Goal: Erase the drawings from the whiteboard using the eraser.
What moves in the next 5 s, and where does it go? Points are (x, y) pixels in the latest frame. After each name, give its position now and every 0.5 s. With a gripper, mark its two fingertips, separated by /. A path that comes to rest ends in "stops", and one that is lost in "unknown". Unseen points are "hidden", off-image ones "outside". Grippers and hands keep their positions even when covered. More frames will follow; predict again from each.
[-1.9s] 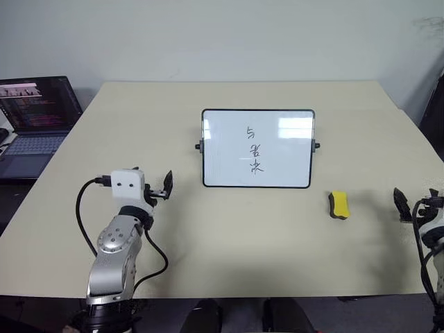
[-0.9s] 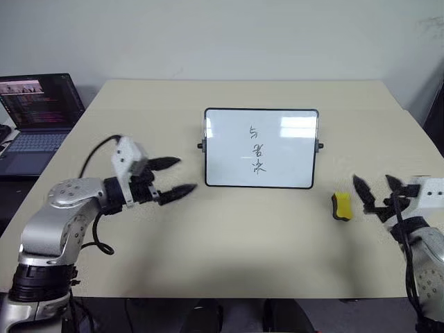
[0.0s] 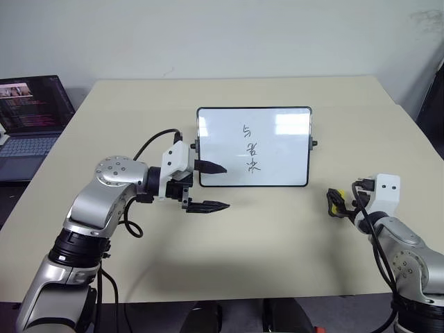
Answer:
yellow and black eraser: (338, 205) (338, 205) (337, 203) (336, 203) (306, 179) (254, 133) (243, 123) (237, 129) (234, 132) (227, 139) (235, 127)
left gripper: (228, 171)/(230, 205) (229, 173)/(232, 207) (229, 175)/(232, 209) (221, 166)/(228, 197) (201, 147)/(218, 174) (190, 140)/(212, 158) (189, 137)/(212, 153) (183, 139)/(205, 155) (173, 139)/(195, 152) stops
right gripper: (328, 189)/(358, 186) (324, 190)/(352, 187) (327, 191)/(347, 189) (326, 191)/(345, 189) (291, 169)/(307, 162) (239, 128)/(251, 117) (233, 121)/(244, 109) (228, 128)/(239, 117) (225, 131)/(236, 119) (219, 137)/(229, 126) (226, 126)/(237, 114)

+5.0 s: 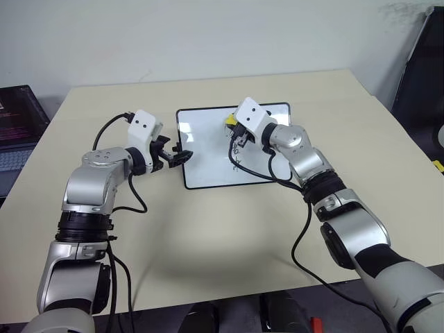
yellow and black eraser: (235, 127) (226, 136) (235, 140) (238, 134) (226, 137) (234, 137) (257, 123) (289, 167) (285, 172) (258, 126) (244, 136)
left gripper: (171, 139)/(194, 152) (171, 139)/(194, 152) (173, 143)/(195, 156) (173, 143)/(196, 156) (174, 144)/(196, 157) (174, 144)/(196, 158) (176, 148)/(197, 162) (175, 160)/(196, 173) (183, 160)/(205, 174) (193, 160)/(212, 178) (193, 156)/(212, 174)
right gripper: (226, 126)/(237, 114) (218, 134)/(229, 123) (227, 138)/(238, 128) (230, 133)/(241, 121) (218, 135)/(229, 123) (225, 134)/(237, 123) (243, 118)/(256, 107) (273, 160)/(286, 151) (270, 165)/(281, 156) (245, 123)/(254, 112) (232, 133)/(241, 122)

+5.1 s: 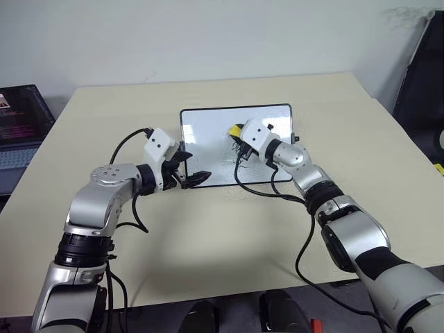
yellow and black eraser: (241, 137) (239, 157) (239, 135) (240, 148) (246, 143) (247, 144) (245, 154) (248, 144) (254, 141) (239, 143) (239, 150)
left gripper: (194, 155)/(212, 173) (176, 148)/(197, 162) (178, 155)/(198, 170) (180, 155)/(199, 170) (180, 154)/(201, 169) (182, 153)/(202, 169) (182, 154)/(201, 170) (181, 154)/(201, 170) (183, 146)/(203, 163) stops
right gripper: (230, 135)/(238, 124) (228, 154)/(235, 144) (228, 133)/(236, 122) (230, 147)/(238, 136) (237, 142)/(244, 130) (238, 143)/(246, 131) (236, 153)/(243, 141) (237, 142)/(246, 130) (244, 139)/(253, 128) (230, 142)/(238, 130) (231, 150)/(237, 139)

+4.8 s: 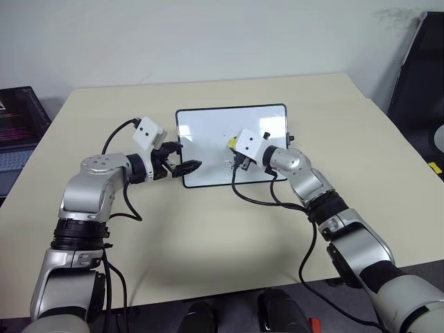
yellow and black eraser: (238, 148) (240, 153) (238, 151) (246, 137) (245, 139) (237, 131) (232, 125) (231, 125) (268, 166) (266, 171) (245, 151)
left gripper: (183, 146)/(203, 162) (183, 149)/(203, 165) (185, 151)/(204, 167) (185, 152)/(204, 169) (184, 153)/(203, 168) (181, 152)/(201, 168) (180, 153)/(200, 169) (180, 154)/(200, 170) (178, 160)/(199, 176) (179, 165)/(199, 182) (182, 165)/(202, 183)
right gripper: (230, 148)/(237, 137) (232, 153)/(239, 141) (230, 150)/(237, 139) (238, 135)/(245, 124) (237, 138)/(245, 126) (228, 129)/(237, 118) (223, 123)/(232, 112) (219, 122)/(230, 111) (255, 162)/(264, 152) (253, 167)/(260, 157) (234, 148)/(241, 138)

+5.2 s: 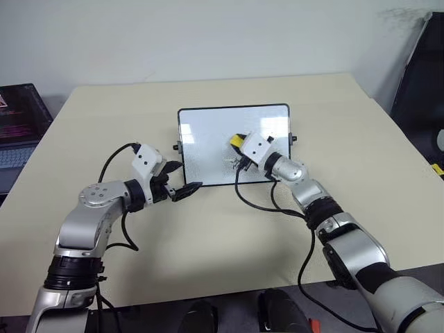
yellow and black eraser: (241, 146) (232, 174) (232, 148) (238, 176) (241, 165) (239, 164) (232, 150) (235, 178) (241, 154) (245, 156) (249, 158)
right gripper: (230, 144)/(237, 134) (221, 173)/(227, 162) (221, 146)/(226, 135) (227, 175)/(231, 164) (231, 165)/(236, 154) (228, 163)/(233, 152) (221, 148)/(227, 138) (223, 178)/(228, 168) (228, 153)/(235, 143) (232, 155)/(239, 145) (237, 157)/(243, 147)

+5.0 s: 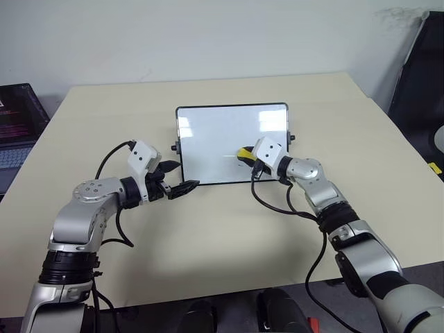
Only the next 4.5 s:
yellow and black eraser: (249, 158) (246, 178) (259, 161) (281, 177) (313, 187) (345, 196) (337, 195) (333, 192) stops
left gripper: (181, 163)/(201, 181) (182, 162)/(201, 180) (182, 163)/(201, 181) (200, 162)/(216, 184) (220, 162)/(233, 187) (241, 161)/(250, 191) (249, 176)/(253, 207) (244, 176)/(250, 206) (223, 169)/(235, 194) (200, 169)/(222, 184)
right gripper: (237, 157)/(243, 147) (233, 180)/(239, 169) (247, 161)/(254, 151) (269, 175)/(278, 165) (301, 181)/(314, 173) (333, 188)/(349, 181) (326, 186)/(344, 181) (322, 178)/(345, 175) (321, 172)/(350, 170) (334, 198)/(366, 196)

